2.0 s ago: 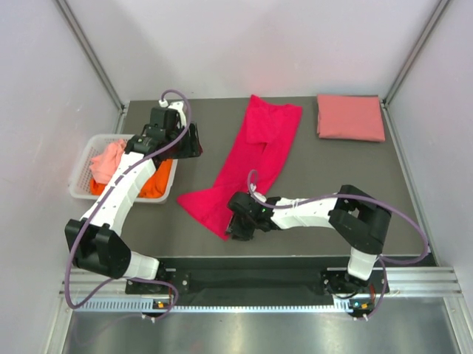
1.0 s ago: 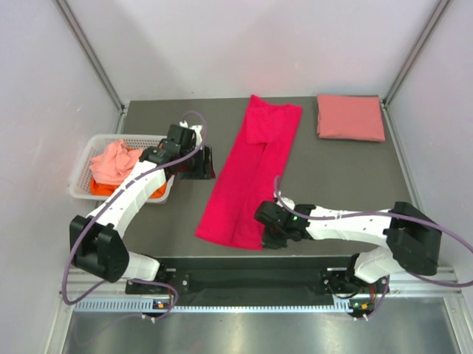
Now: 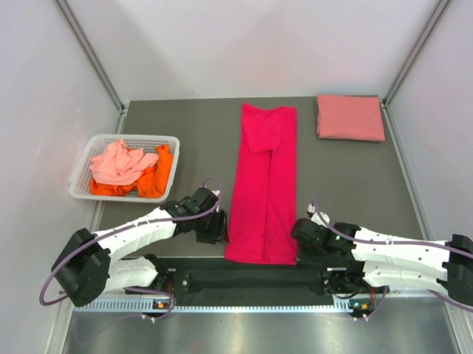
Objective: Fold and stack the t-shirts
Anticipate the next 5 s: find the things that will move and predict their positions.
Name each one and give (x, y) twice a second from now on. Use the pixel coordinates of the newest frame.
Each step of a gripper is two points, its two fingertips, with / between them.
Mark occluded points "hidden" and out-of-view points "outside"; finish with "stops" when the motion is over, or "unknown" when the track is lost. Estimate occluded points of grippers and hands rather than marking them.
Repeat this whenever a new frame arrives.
crimson t-shirt: (265, 187) (265, 187) (265, 187) (266, 181) (267, 172) (267, 161) (267, 155) stops
robot's left gripper: (217, 243)/(229, 243) (220, 251)/(230, 250) (228, 254)/(228, 254) (234, 239)/(234, 239) (244, 202)/(244, 202) (244, 162)/(244, 162) (244, 149)/(244, 149) (241, 147)/(241, 147) (241, 144)/(243, 143) (223, 151)/(231, 149) (231, 187)/(238, 186)
robot's right gripper: (296, 259)/(296, 259) (297, 259)/(297, 259) (298, 259)/(298, 259) (298, 251)/(298, 251) (300, 217)/(300, 217) (295, 178)/(295, 178) (297, 159)/(297, 159) (297, 153)/(297, 153) (293, 148)/(293, 148) (294, 160)/(300, 160) (294, 192)/(300, 192)

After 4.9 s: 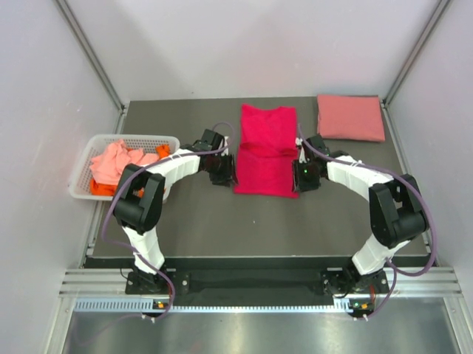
crimson t-shirt: (267, 152) (267, 152) (267, 162) (267, 167) stops
robot's left gripper: (230, 185)/(238, 184) (237, 191)/(238, 191) (234, 201)/(234, 201) (232, 224)/(237, 223) (248, 180)/(252, 180) (238, 163)/(242, 163) (229, 162)/(236, 162) (230, 168)/(238, 168) (237, 168)/(237, 168) (237, 167)/(237, 167) (228, 169)/(235, 168)
robot's right gripper: (294, 190)/(300, 190) (295, 195)/(298, 195) (300, 204)/(300, 204) (304, 214)/(306, 214) (298, 182)/(298, 182) (286, 157)/(286, 157) (287, 155)/(290, 155) (289, 161)/(294, 160) (292, 163)/(293, 163) (297, 161)/(297, 161) (301, 162)/(306, 162)

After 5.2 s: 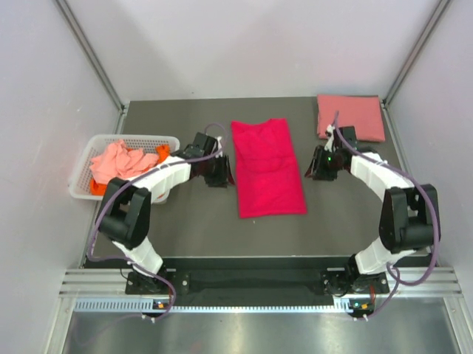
crimson t-shirt: (268, 169) (268, 169) (268, 169) (268, 169) (271, 182) (271, 185) (270, 174) (266, 164) (265, 155) stops
robot's left gripper: (228, 186)/(235, 185) (237, 217)/(245, 216) (241, 219)/(247, 217) (242, 218)/(242, 218) (241, 229)/(241, 229) (244, 231)/(244, 231) (242, 202)/(242, 202) (235, 155)/(235, 155) (232, 140)/(232, 140) (231, 136)/(232, 136) (226, 136)/(231, 135)
robot's right gripper: (307, 176)/(313, 178) (308, 207)/(315, 210) (303, 209)/(310, 213) (305, 211)/(305, 211) (315, 219)/(315, 219) (320, 218)/(320, 218) (316, 187)/(316, 187) (299, 141)/(299, 141) (286, 124)/(286, 124) (286, 121)/(287, 121) (287, 139)/(292, 140)

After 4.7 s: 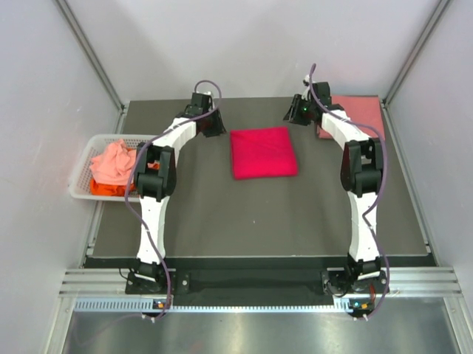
robot's left gripper: (221, 134)/(226, 132) (239, 154)/(243, 153) (235, 176)/(239, 175) (234, 178)/(234, 178) (229, 159)/(233, 158) (241, 144)/(244, 143) (230, 139)/(234, 137) (226, 150)/(231, 149) (233, 177)/(233, 177) (231, 177)/(231, 177) (225, 177)/(226, 176)
robot's right gripper: (284, 120)/(289, 121) (288, 151)/(293, 152) (291, 170)/(294, 170) (292, 177)/(292, 177) (293, 169)/(295, 170) (278, 141)/(278, 141) (283, 139)/(284, 139) (274, 132)/(275, 132) (252, 155)/(252, 155) (258, 149)/(259, 149) (280, 138)/(281, 139)

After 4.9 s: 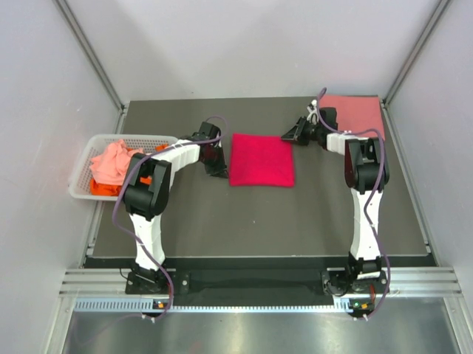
crimson t-shirt: (262, 161) (262, 161) (262, 161) (262, 161) (262, 161) (262, 161) (275, 154) (288, 146) (306, 135) (325, 123) (337, 117)
robot's left gripper: (227, 177)/(227, 177) (233, 142)/(235, 142) (239, 140)/(242, 140) (234, 129)/(237, 128) (227, 142)/(231, 141) (224, 166)/(229, 166) (220, 168)/(225, 167) stops
robot's right gripper: (280, 138)/(281, 139) (281, 137)/(283, 138) (286, 133)/(294, 136) (284, 141)/(293, 143) (282, 148)/(291, 149) (285, 150)/(288, 150) (291, 144)/(291, 144) (309, 127)/(309, 127) (323, 110)/(323, 110) (339, 98)/(339, 98) (351, 92)/(351, 92)

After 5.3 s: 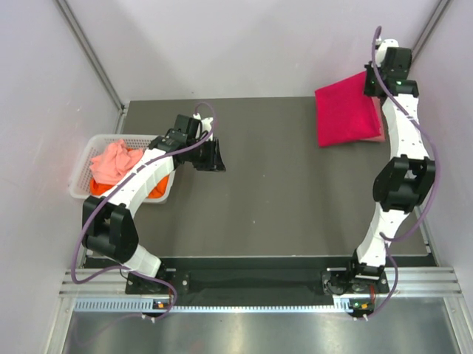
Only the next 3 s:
robot's left gripper: (221, 170)/(225, 170) (221, 170)/(226, 170) (222, 172)/(226, 172) (222, 173)/(227, 173) (222, 169)/(227, 169) (202, 139)/(223, 143) (200, 146)/(222, 150)
robot's right gripper: (367, 88)/(367, 88) (373, 103)/(373, 103) (378, 103)/(378, 103) (376, 100)/(383, 103) (367, 96)/(385, 105) (320, 130)/(345, 135) (326, 152)/(351, 158)

